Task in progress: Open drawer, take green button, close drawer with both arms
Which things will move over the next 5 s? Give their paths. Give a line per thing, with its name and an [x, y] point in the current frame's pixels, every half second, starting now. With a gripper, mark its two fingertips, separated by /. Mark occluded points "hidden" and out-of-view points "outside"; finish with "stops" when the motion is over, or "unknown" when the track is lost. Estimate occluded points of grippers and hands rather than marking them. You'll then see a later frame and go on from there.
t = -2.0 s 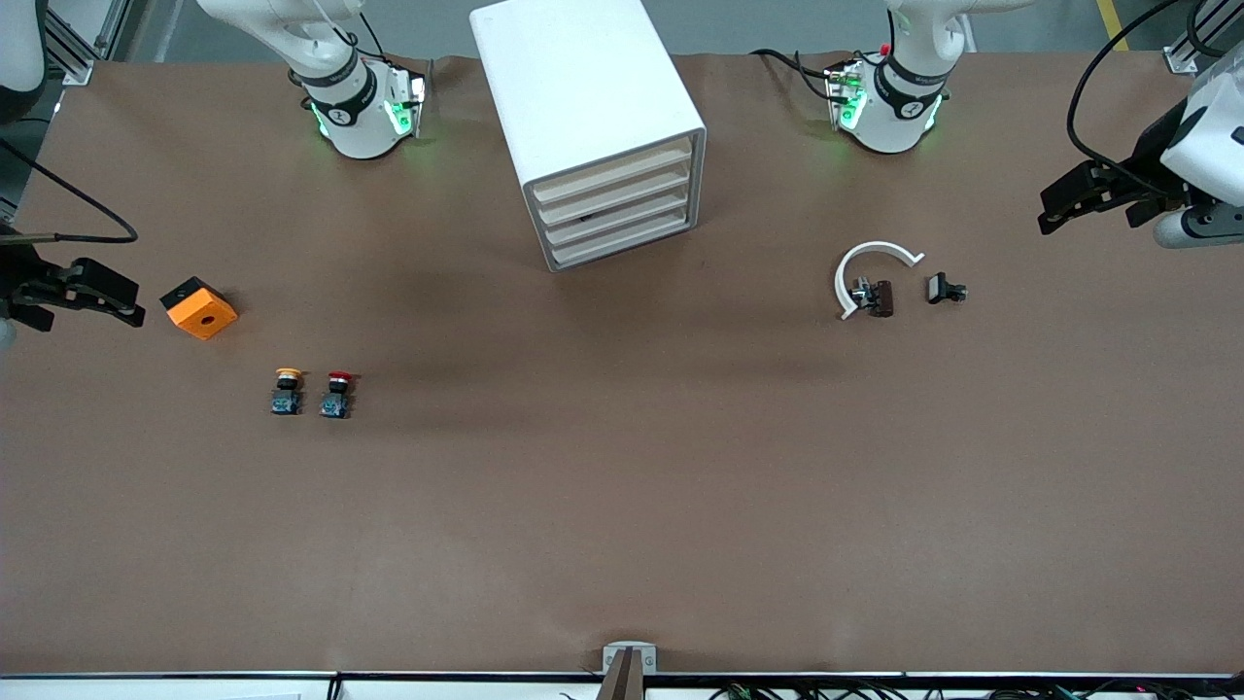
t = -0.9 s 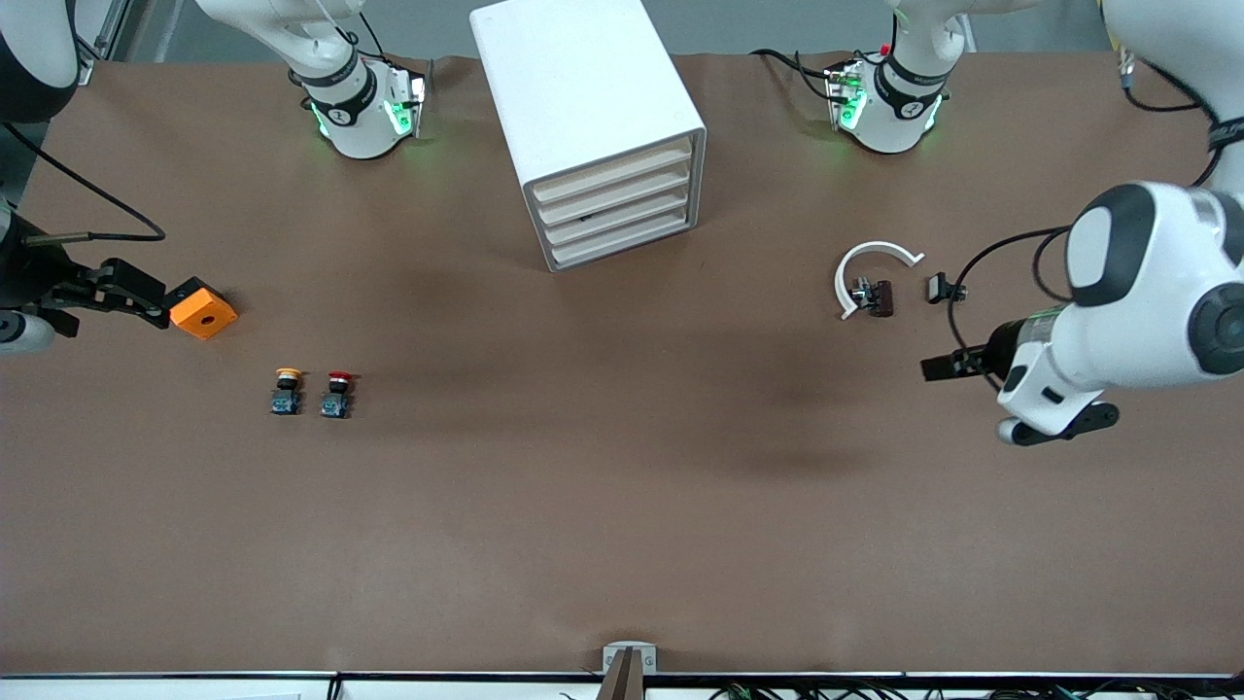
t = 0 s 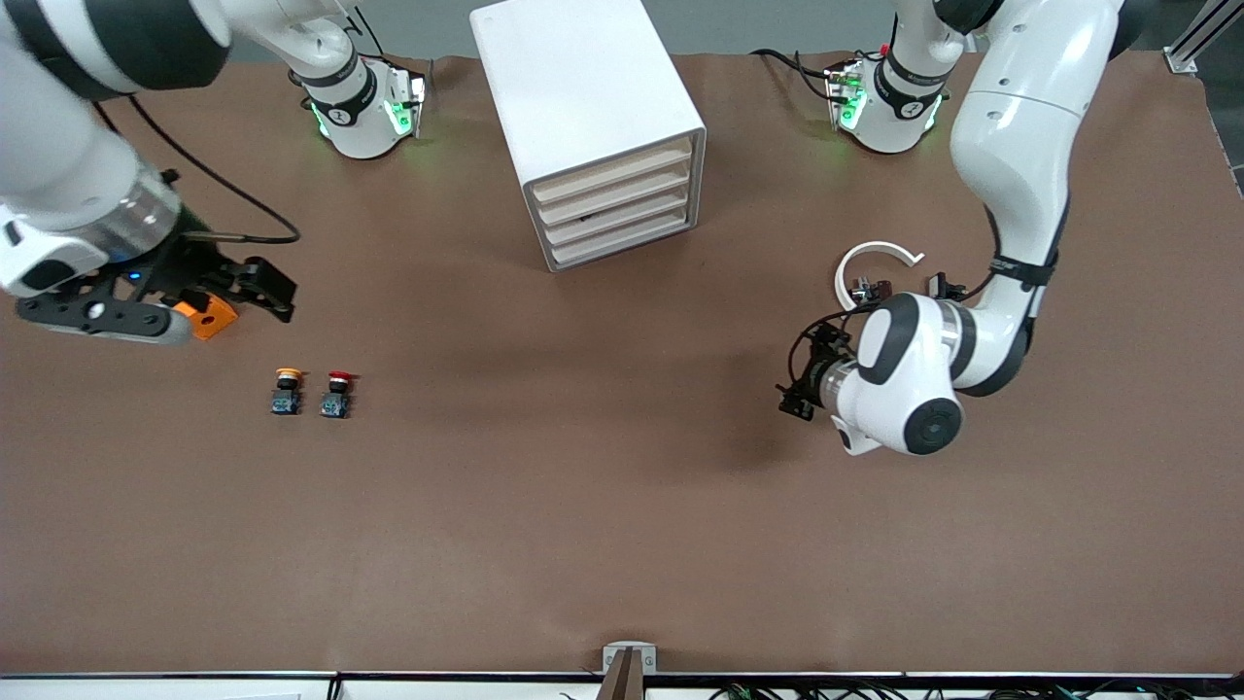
white drawer: [595, 171] [595, 171] [595, 171] [595, 171] [598, 178] [602, 188] [622, 230] [628, 242] [634, 254] stops
green button: hidden hidden hidden hidden hidden [602, 217] [625, 262] [631, 273] [638, 285] [643, 294] [643, 296]
robot's left gripper: [779, 385]/[802, 337] [700, 309]/[708, 263] [644, 258]/[643, 221] [631, 231]/[627, 204] [619, 217]/[618, 210] [625, 235]/[625, 230] [650, 288]/[649, 282] [662, 309]/[662, 303] [686, 356]/[686, 323] [755, 400]/[757, 351] [834, 402]/[845, 348]
robot's right gripper: [212, 305]/[288, 314] [328, 266]/[397, 290] [428, 257]/[490, 288] [462, 268]/[520, 300] [471, 267]/[527, 301] [535, 281]/[585, 316] [550, 291]/[595, 328] [572, 289]/[613, 325] [592, 284]/[631, 318] [598, 288]/[637, 321] [605, 287]/[645, 317]

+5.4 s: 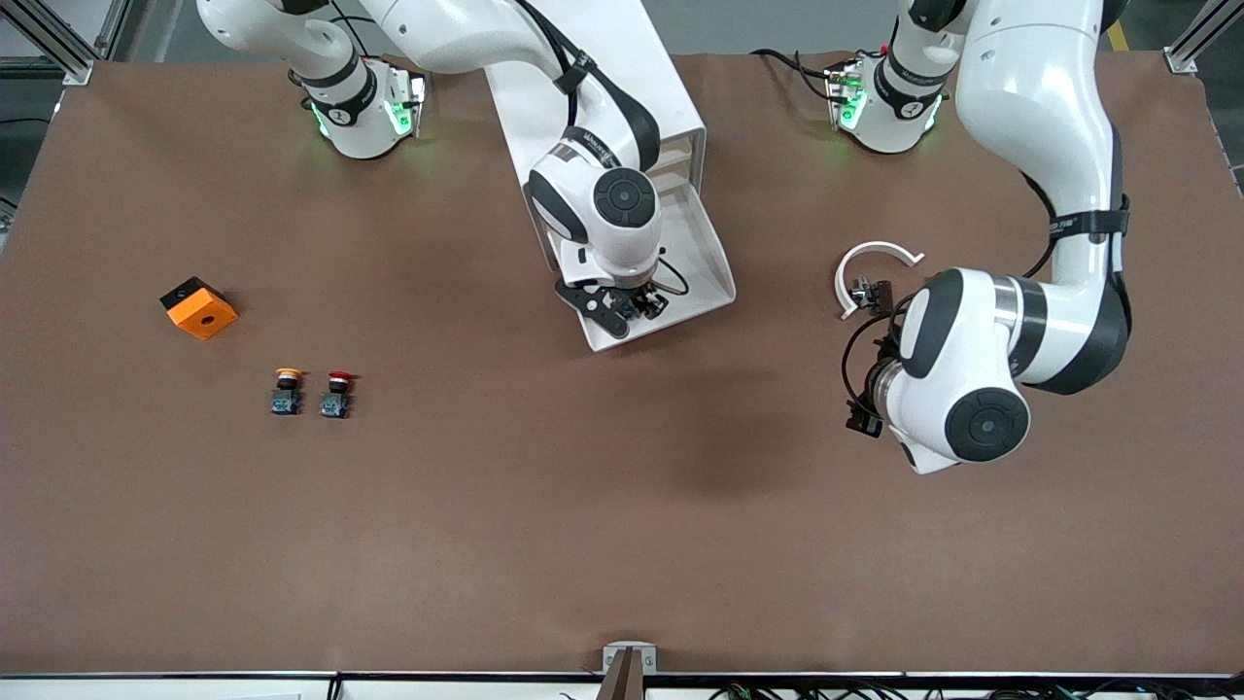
white drawer: [638, 262] [638, 262] [638, 262] [638, 262] [627, 242] [616, 218] [607, 198] [598, 178] stops
green button: [643, 297] [642, 298] [540, 323] [418, 358] [381, 386] stops
robot's left gripper: [853, 402]/[878, 346] [846, 400]/[899, 366] [763, 398]/[817, 377] [703, 371]/[752, 356] [664, 317]/[711, 306] [629, 280]/[675, 267] [605, 239]/[652, 227] [606, 279]/[652, 261] [756, 401]/[806, 369] [934, 413]/[992, 383] [1012, 344]/[1082, 315]
robot's right gripper: [614, 294]/[639, 312] [623, 299]/[641, 311] [555, 304]/[579, 314] [386, 371]/[414, 372] [356, 416]/[380, 415] [359, 404]/[382, 404] [363, 402]/[385, 402] [364, 404]/[387, 404] [347, 401]/[393, 401] [290, 364]/[349, 366] [193, 303]/[260, 304]

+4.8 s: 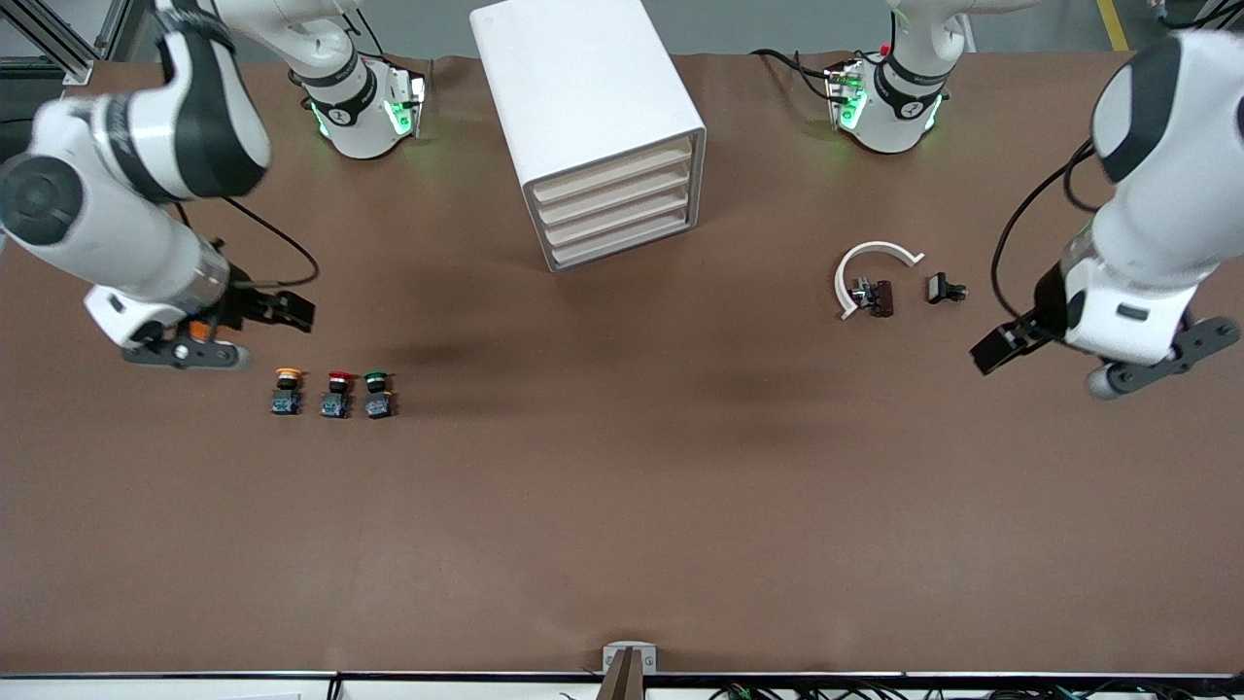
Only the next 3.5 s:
robot's left gripper: [981, 370]/[1046, 338] [1042, 300]/[1117, 276] [1075, 238]/[1158, 224] [1063, 225]/[1147, 214] [1047, 228]/[1130, 218] [1060, 227]/[1143, 215] [1070, 219]/[1152, 205] [1078, 220]/[1160, 205]
robot's right gripper: [243, 324]/[306, 327] [104, 293]/[176, 293] [44, 279]/[124, 279] [68, 260]/[153, 259] stops

